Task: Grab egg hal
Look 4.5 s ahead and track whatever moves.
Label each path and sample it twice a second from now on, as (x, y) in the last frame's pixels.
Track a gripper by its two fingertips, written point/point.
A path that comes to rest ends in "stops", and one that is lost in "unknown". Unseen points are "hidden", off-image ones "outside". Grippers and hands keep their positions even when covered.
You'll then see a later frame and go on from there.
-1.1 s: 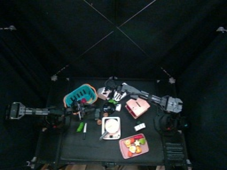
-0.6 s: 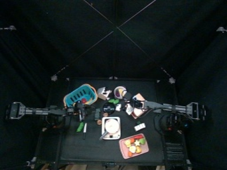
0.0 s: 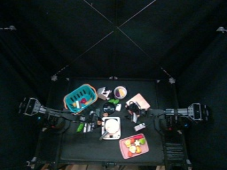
left gripper: (100, 130)/(102, 121) (103, 131)/(105, 123) (106, 133)/(108, 124) (106, 134)/(108, 125) (105, 134)/(108, 125) (106, 134)/(108, 125) (105, 134)/(108, 126) (106, 134)/(107, 128) (106, 133)/(107, 130) (106, 133)/(107, 130)

